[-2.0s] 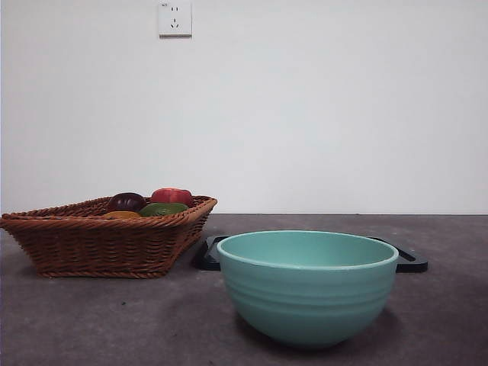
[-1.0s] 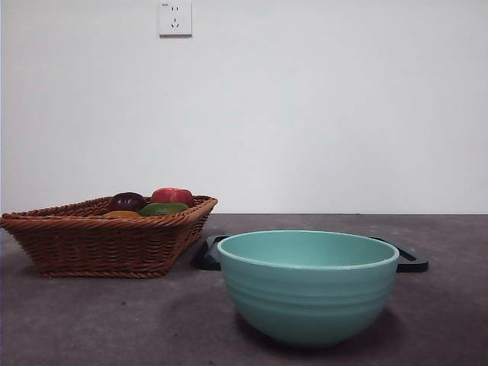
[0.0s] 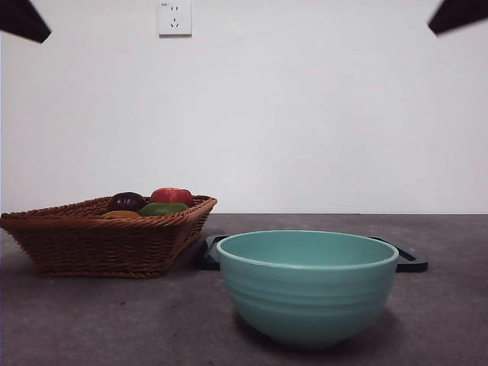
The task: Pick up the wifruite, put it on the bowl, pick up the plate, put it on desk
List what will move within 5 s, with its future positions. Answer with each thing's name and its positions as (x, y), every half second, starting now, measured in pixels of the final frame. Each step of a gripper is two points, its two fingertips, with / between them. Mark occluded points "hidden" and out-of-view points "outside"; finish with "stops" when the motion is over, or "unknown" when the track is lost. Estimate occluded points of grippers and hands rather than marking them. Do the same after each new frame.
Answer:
brown kiwifruit: (120, 230) (120, 230) (120, 230) (120, 230) (120, 230) (120, 230) (118, 227) (105, 173) (121, 63) (219, 44) (291, 185)
left gripper: (46, 37)/(114, 0) outside (25, 43)/(95, 0) outside (85, 150)/(158, 136) (91, 232)/(161, 224) (96, 233)/(141, 232) (88, 174)/(133, 182) (93, 63)/(155, 72) (188, 52)/(263, 46) (262, 189)/(339, 200)

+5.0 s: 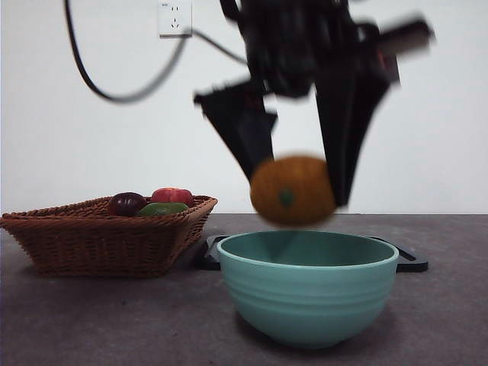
brown kiwifruit: (294, 191) (304, 269) (303, 282) stops
left gripper: (265, 194)/(342, 206) (273, 276)/(348, 286) (268, 280)/(346, 290) (278, 167)/(398, 171) (284, 13)/(408, 0) outside outside outside outside outside outside
right gripper: outside outside outside outside outside outside outside (370, 0)/(440, 1) (385, 95)/(459, 129) (362, 212)/(436, 233) (346, 273)/(408, 276)

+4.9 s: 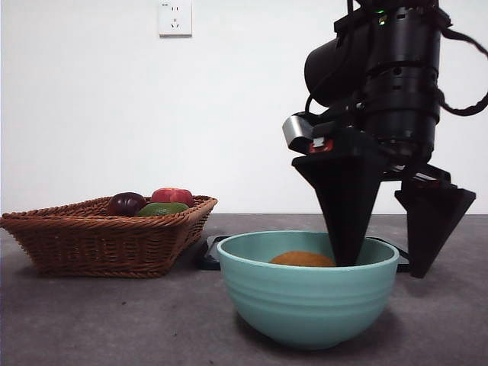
brown kiwifruit: (303, 283) (301, 282) hidden (291, 216) hidden hidden hidden hidden hidden hidden hidden
teal bowl: (308, 288) (310, 289) (296, 236) (295, 216) (303, 231) stops
right gripper: (345, 273)/(417, 278) (351, 272)/(372, 271) (338, 217)/(346, 216) (330, 203)/(337, 203) (333, 204)/(348, 206) (318, 121)/(370, 133) outside outside outside outside outside

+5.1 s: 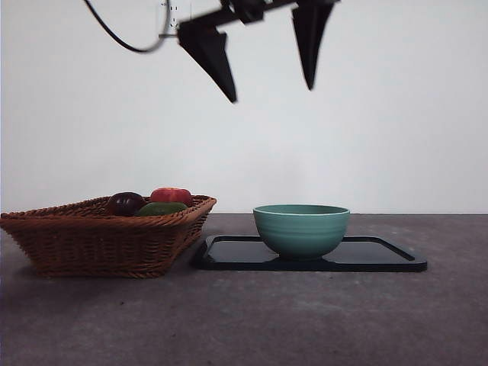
brown kiwifruit: hidden hidden hidden hidden (294, 168) (259, 81) (109, 56) (81, 143) (96, 191) (103, 221) (106, 230)
left gripper: (234, 102)/(310, 90) (271, 180)/(340, 169) (275, 211)/(343, 207) (284, 228)/(321, 228) (277, 166)/(317, 167) (239, 81)/(284, 77) (85, 50)/(138, 54) (64, 141)/(110, 143) (78, 189)/(126, 190) (81, 218)/(136, 217) (74, 132)/(142, 123)

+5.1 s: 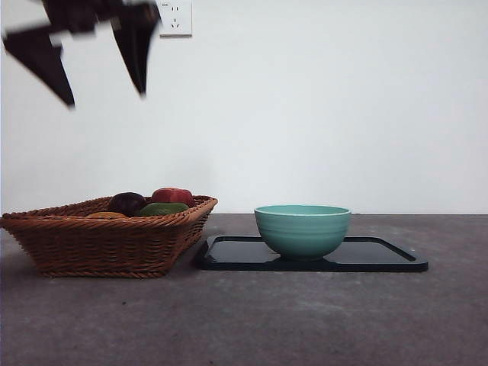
teal bowl: (302, 232) (302, 232) (302, 232) (302, 232) (302, 232) (305, 220) (319, 175) (329, 213) (311, 294) stops
right gripper: outside outside outside outside (315, 162)/(379, 182) (324, 208)/(359, 219) (359, 162)/(366, 161) (379, 191)/(387, 189) (360, 271)/(369, 267) (341, 244)/(414, 256) (418, 15)/(485, 75)

